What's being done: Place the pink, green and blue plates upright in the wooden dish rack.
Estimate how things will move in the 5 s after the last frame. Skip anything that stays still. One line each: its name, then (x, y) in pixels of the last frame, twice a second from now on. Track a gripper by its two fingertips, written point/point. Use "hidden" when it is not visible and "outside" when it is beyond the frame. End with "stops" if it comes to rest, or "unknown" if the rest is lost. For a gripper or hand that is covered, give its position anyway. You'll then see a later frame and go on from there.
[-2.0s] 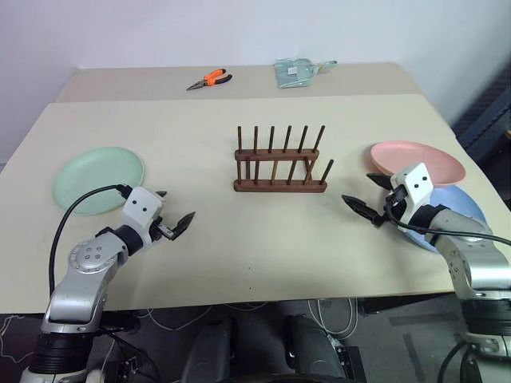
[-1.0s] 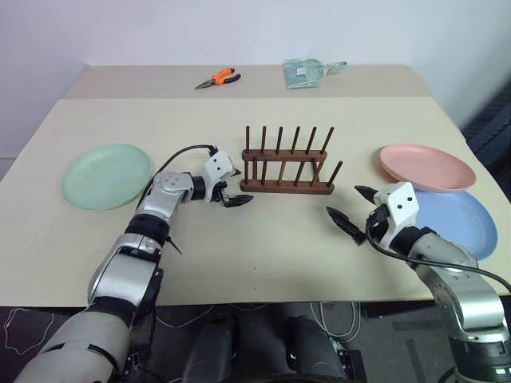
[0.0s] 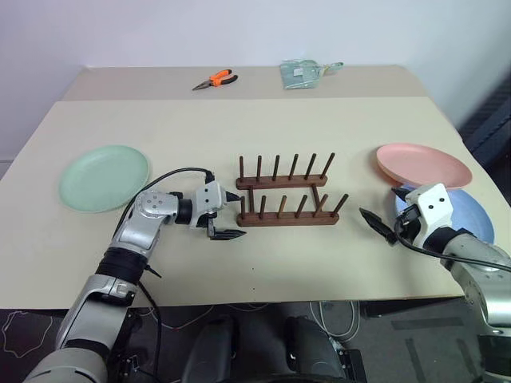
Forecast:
wooden dish rack: (288, 196) (288, 196) (287, 174) (286, 165) stops
pink plate: (424, 166) (422, 166) (421, 167) (422, 168) (426, 160) (393, 120) (338, 91) (337, 126) (331, 135) (337, 136) (335, 136)
green plate: (104, 179) (104, 179) (105, 180) (106, 181) (106, 181) (106, 180) (106, 179) (105, 178) (103, 179) (108, 176) (122, 168)
left gripper: (247, 232)/(241, 199) (239, 251)/(236, 239) (251, 212)/(245, 206) (264, 203)/(257, 196) (279, 213)/(273, 204) (273, 211)/(267, 201) (258, 200)/(252, 192) (256, 203)/(250, 194) (215, 172)/(183, 156) (83, 180)/(54, 193) (93, 186)/(82, 189)
right gripper: (359, 208)/(390, 188) (331, 240)/(334, 236) (324, 208)/(328, 204) (360, 192)/(367, 184) (414, 184)/(421, 171) (378, 154)/(386, 149) (329, 117)/(342, 113) (327, 133)/(339, 129) (356, 102)/(400, 69) (248, 179)/(267, 132) (246, 188)/(263, 142)

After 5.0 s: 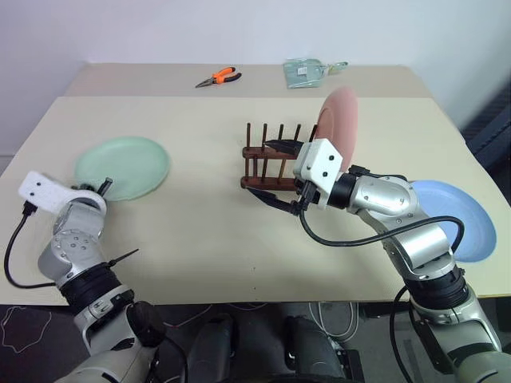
wooden dish rack: (287, 164) (279, 164) stops
pink plate: (335, 136) (325, 134) (327, 134) (330, 135) (323, 133) (323, 133) (324, 134) (327, 135) (329, 136) (327, 135) (325, 135)
green plate: (122, 168) (244, 86) (253, 74) (265, 57) (280, 102) (284, 128) (286, 133) (289, 134) (291, 134) (289, 134) (287, 133)
blue plate: (448, 221) (438, 215) (439, 216) (442, 218) (436, 214) (437, 214) (438, 214) (442, 215) (445, 211) (329, 124) (236, 67)
left gripper: (93, 186)/(82, 189) (196, 77)/(190, 81) (172, 99)/(150, 97) (142, 125)/(99, 118) (230, 187)/(200, 169) (241, 193)/(212, 173) (247, 198)/(219, 176) (261, 204)/(235, 180) (263, 205)/(238, 180) (233, 188)/(204, 168) (204, 176)/(173, 160)
right gripper: (246, 188)/(263, 142) (233, 165)/(239, 121) (242, 132)/(253, 113) (249, 104)/(267, 99) (268, 116)/(283, 114) (266, 118)/(294, 111) (291, 98)/(324, 69) (381, 190)/(417, 180) (400, 206)/(411, 196) (306, 101)/(315, 95) (230, 32)/(236, 29)

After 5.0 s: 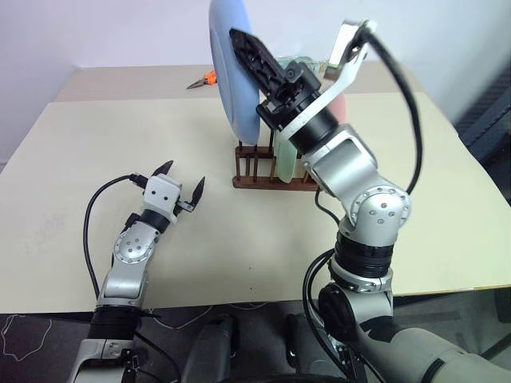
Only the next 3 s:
blue plate: (236, 67) (252, 105) (243, 95) (248, 117) (247, 132) stops
left gripper: (204, 176)/(173, 160) (205, 181)/(174, 165) (211, 184)/(180, 167) (213, 185)/(183, 168) (221, 192)/(192, 174) (220, 199)/(192, 181) (214, 204)/(186, 188)
right gripper: (230, 32)/(236, 29) (237, 74)/(243, 71) (239, 56)/(244, 53) (242, 78)/(248, 76) (216, 45)/(227, 42) (335, 94)/(376, 71) (363, 195)/(393, 177)

